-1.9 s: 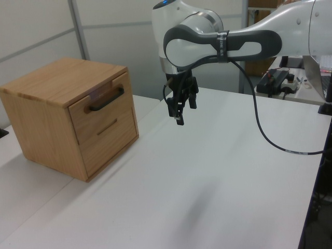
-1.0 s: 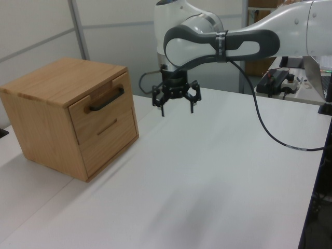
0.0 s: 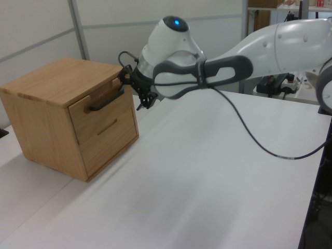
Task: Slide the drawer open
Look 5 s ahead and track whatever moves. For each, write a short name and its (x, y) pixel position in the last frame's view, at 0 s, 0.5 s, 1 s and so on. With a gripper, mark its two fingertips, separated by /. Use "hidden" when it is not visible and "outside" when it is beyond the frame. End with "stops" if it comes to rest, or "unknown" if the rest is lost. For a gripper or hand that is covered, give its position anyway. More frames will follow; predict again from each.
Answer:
wooden drawer with black handle: (79, 101) (79, 101) (79, 101) (79, 101) (81, 102) (89, 104) (98, 107) (108, 109) (122, 113) (128, 115) (130, 116)
gripper: (139, 108)/(122, 90) (124, 112)/(112, 91) (116, 110)/(110, 97) (112, 102)/(110, 98) (115, 103)/(113, 99) (124, 107)/(121, 103) (130, 112)/(128, 108) (140, 115)/(137, 111) (159, 121)/(156, 118) (171, 120)/(167, 117) (178, 114)/(174, 112)

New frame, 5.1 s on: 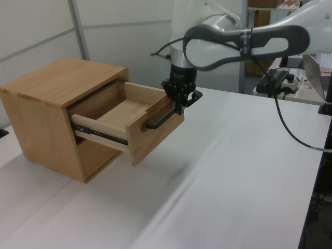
gripper: (181, 114)/(177, 112) (190, 112)/(180, 108) (209, 113)/(182, 115) (208, 109)/(183, 118) (204, 107)/(186, 120) (203, 109)/(187, 123) (202, 109)/(188, 124) (203, 108)/(190, 123) (202, 104)/(189, 119) stops

